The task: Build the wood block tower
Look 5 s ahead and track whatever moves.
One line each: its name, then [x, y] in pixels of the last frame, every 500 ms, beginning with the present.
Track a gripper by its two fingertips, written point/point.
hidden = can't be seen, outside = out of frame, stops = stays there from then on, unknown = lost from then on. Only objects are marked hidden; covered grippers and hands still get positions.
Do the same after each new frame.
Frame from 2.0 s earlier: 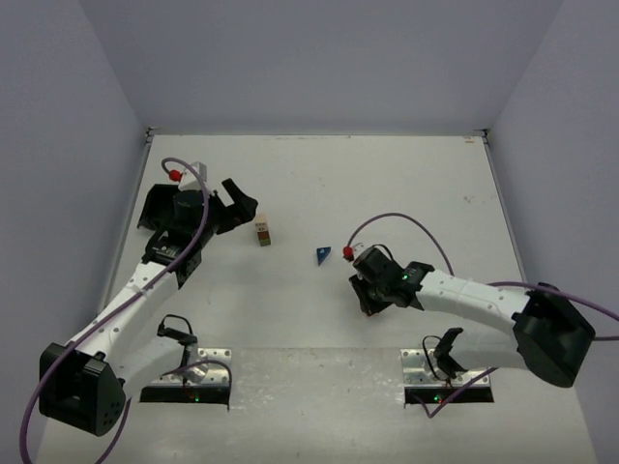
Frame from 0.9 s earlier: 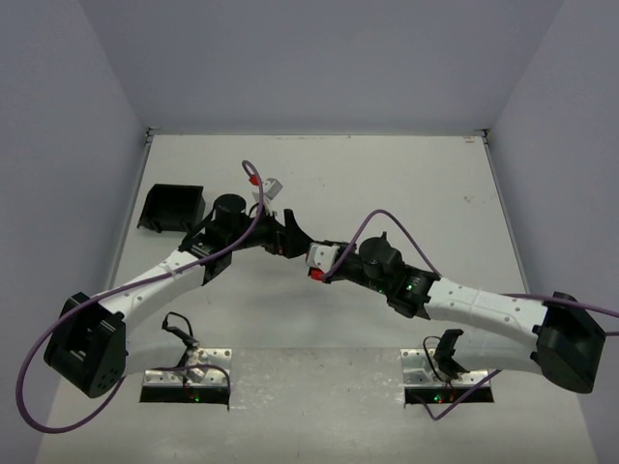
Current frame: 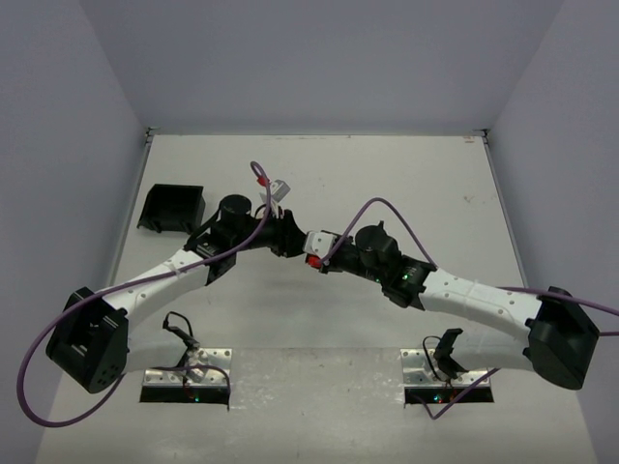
red cube block: hidden hidden [304, 278] [304, 278] [305, 276] [305, 275] [306, 264] [312, 237] [281, 215] [264, 203] [261, 210]
robot's left gripper: [313, 241]/[317, 244] [311, 248]/[313, 255] [306, 275]/[305, 285] [308, 275]/[307, 284] [308, 274]/[307, 284] [308, 273]/[307, 282] [309, 245]/[310, 284] [273, 204]/[300, 222] [202, 206]/[232, 193] [206, 214]/[234, 199] [195, 223]/[222, 203]
robot's right gripper: [307, 250]/[310, 241] [313, 271]/[328, 236] [321, 297]/[325, 261] [312, 297]/[314, 262] [308, 284]/[309, 265] [308, 283]/[308, 273] [308, 271]/[309, 262] [317, 241]/[320, 232] [282, 218]/[284, 210] [266, 211]/[267, 204] [260, 220]/[261, 212]

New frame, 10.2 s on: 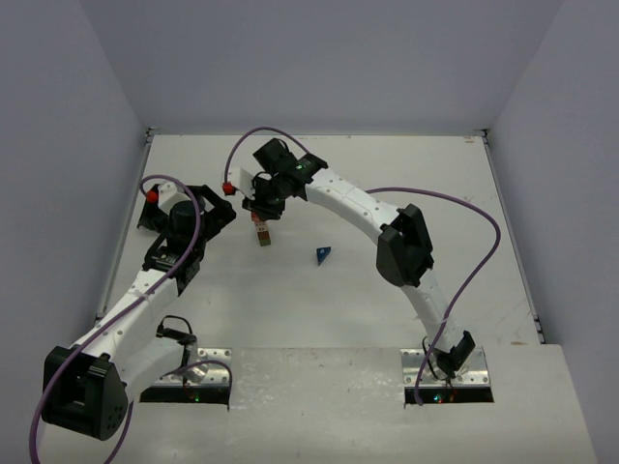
robot's left gripper: [200, 222]/[227, 204] [201, 222]/[228, 204] [201, 222]/[228, 204] [201, 222]/[228, 204] [201, 222]/[228, 204] [201, 222]/[228, 204] [201, 221]/[228, 204] [202, 215]/[230, 199] [235, 223]/[262, 214] [237, 225]/[265, 217] [228, 226]/[258, 216]
robot's right gripper: [261, 217]/[262, 210] [261, 218]/[262, 210] [262, 218]/[263, 209] [262, 218]/[263, 208] [261, 219]/[262, 209] [261, 225]/[263, 207] [261, 229]/[267, 199] [297, 232]/[314, 199] [351, 256]/[382, 242] [329, 275]/[353, 255] [312, 262]/[333, 241]

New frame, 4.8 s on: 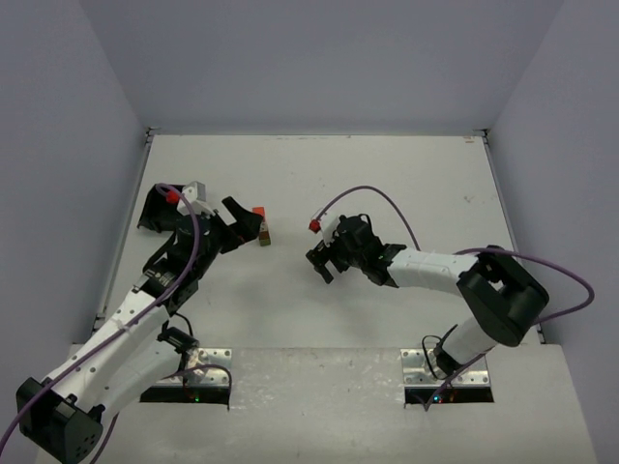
blue triangular block: hidden hidden hidden hidden [322, 257] [323, 258] [322, 258] [321, 257] [321, 247] [325, 220] [327, 186]
robot's left gripper: [231, 226]/[260, 216] [226, 226]/[255, 215] [224, 225]/[254, 214] [229, 224]/[259, 215] [283, 230]/[303, 234] [307, 248]/[323, 257] [312, 248]/[325, 255] [318, 252]/[326, 256] [320, 252]/[324, 254] [323, 224]/[327, 230] [335, 173]/[335, 183]
robot's right gripper: [316, 267]/[337, 245] [314, 266]/[333, 245] [315, 265]/[329, 248] [320, 270]/[330, 257] [317, 267]/[324, 249] [318, 265]/[324, 245] [317, 271]/[322, 250] [314, 268]/[319, 247] [314, 268]/[319, 247] [316, 275]/[326, 241] [342, 255]/[369, 236]

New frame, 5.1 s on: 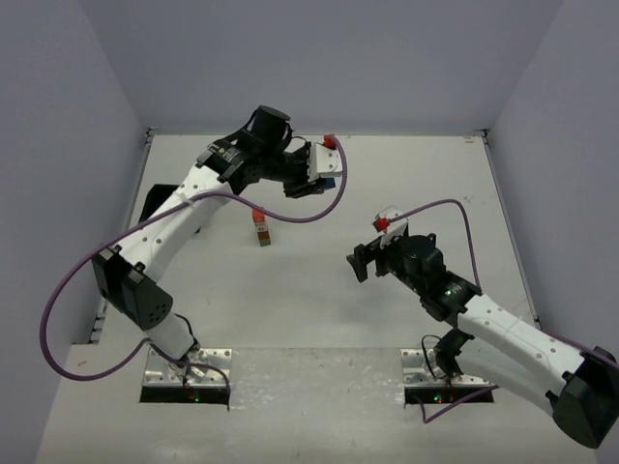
blue triangular block: [327, 181] [275, 212] hidden [254, 203] [255, 204] [257, 208] stops
robot's left gripper: [324, 176]/[324, 186] [280, 205]/[278, 214] [254, 207]/[254, 216] [256, 205]/[256, 213] [258, 201]/[258, 208] [261, 205]/[261, 212] stops
robot's right gripper: [347, 256]/[376, 239] [355, 243]/[387, 231] [356, 242]/[387, 229] [355, 240]/[385, 226] [358, 238]/[388, 224] [363, 232]/[395, 221] [371, 231]/[404, 221] [372, 233]/[405, 223] stops

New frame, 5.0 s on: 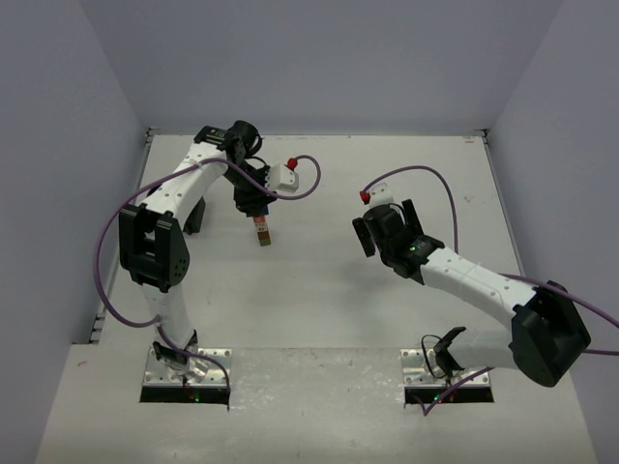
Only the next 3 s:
robot's left gripper: [262, 205]/[261, 213] [264, 194]/[261, 223] [258, 115]/[276, 148] [205, 143]/[241, 134] [180, 217]/[210, 196] stops
robot's right gripper: [374, 236]/[407, 226] [374, 237]/[407, 227] [372, 235]/[405, 227] [394, 245]/[427, 250] [398, 249]/[431, 257] [400, 248]/[432, 257] [401, 243]/[433, 253]

